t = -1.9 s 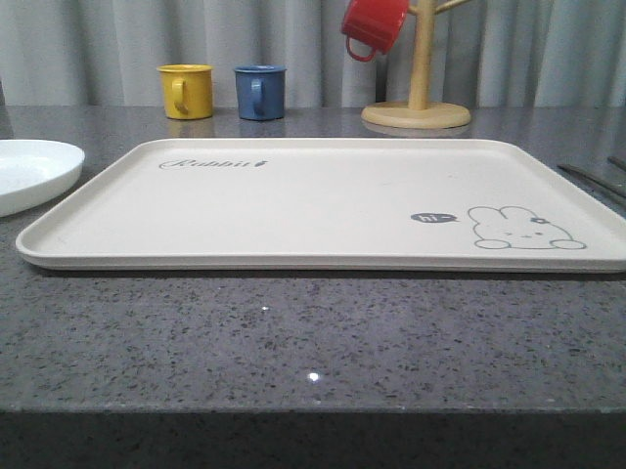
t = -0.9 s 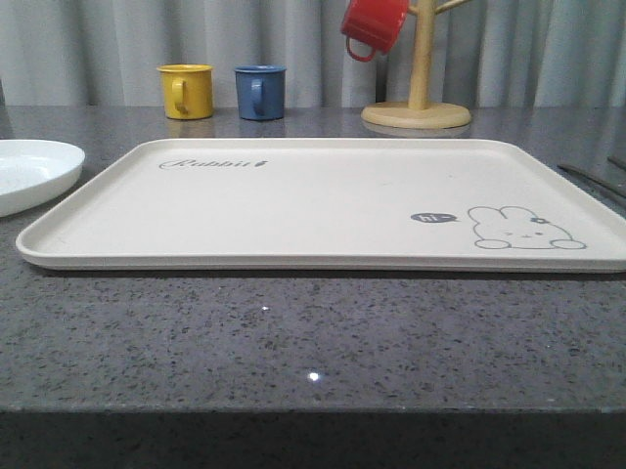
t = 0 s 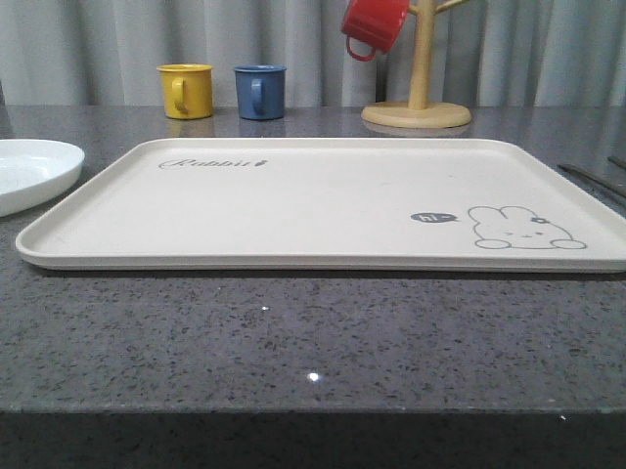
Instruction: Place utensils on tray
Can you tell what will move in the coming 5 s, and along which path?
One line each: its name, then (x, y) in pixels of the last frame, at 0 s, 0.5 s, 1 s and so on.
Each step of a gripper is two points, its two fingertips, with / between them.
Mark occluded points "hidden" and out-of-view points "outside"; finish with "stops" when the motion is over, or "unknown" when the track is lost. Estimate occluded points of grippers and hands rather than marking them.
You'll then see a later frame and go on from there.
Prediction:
white plate: (35, 176) (35, 176) (35, 176) (36, 175) (38, 170) (48, 108) (125, 76) (189, 140) (220, 193) stops
robot's left gripper: outside outside outside outside outside outside (4, 23)/(6, 22) (134, 143)/(135, 143) (126, 162)/(158, 152) outside outside

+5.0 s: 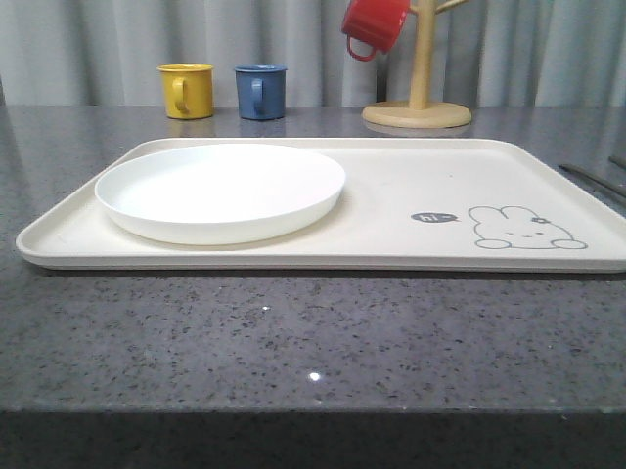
metal fork: (597, 182) (597, 182) (597, 182) (597, 182) (597, 182) (597, 182) (557, 157) (506, 126) (459, 131) (417, 193) (407, 207)
robot's right gripper: outside outside outside outside outside (622, 194)/outside outside (614, 99)/(623, 99) (424, 150)/(433, 151) (406, 187)/(416, 188) (408, 146)/(429, 149)

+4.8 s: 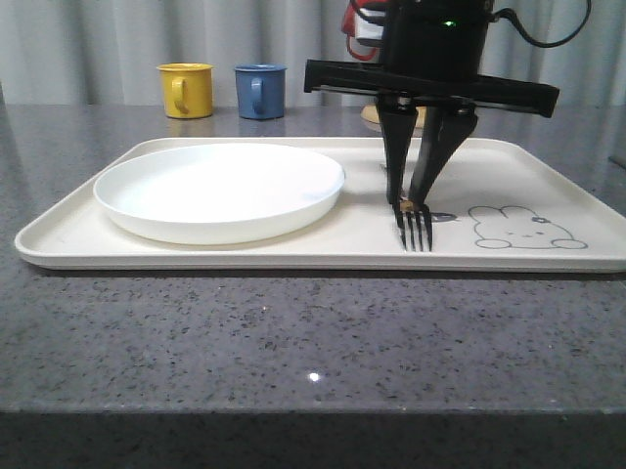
pair of metal chopsticks: (618, 162) (618, 162) (618, 162) (618, 162) (617, 162) (612, 146) (551, 165) (474, 204) (466, 205) stops
robot's right gripper: (399, 186)/(420, 189) (513, 12)/(537, 12) outside outside outside outside (529, 138)/(548, 141) (475, 197)/(495, 201) (476, 130)/(520, 138) outside outside

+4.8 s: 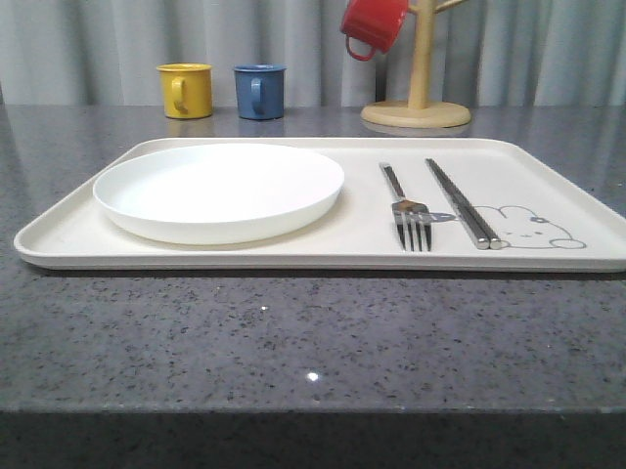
robot's right gripper: outside outside outside outside outside (562, 139)/(572, 141) (535, 182)/(546, 185) (523, 186)/(557, 193) outside outside outside

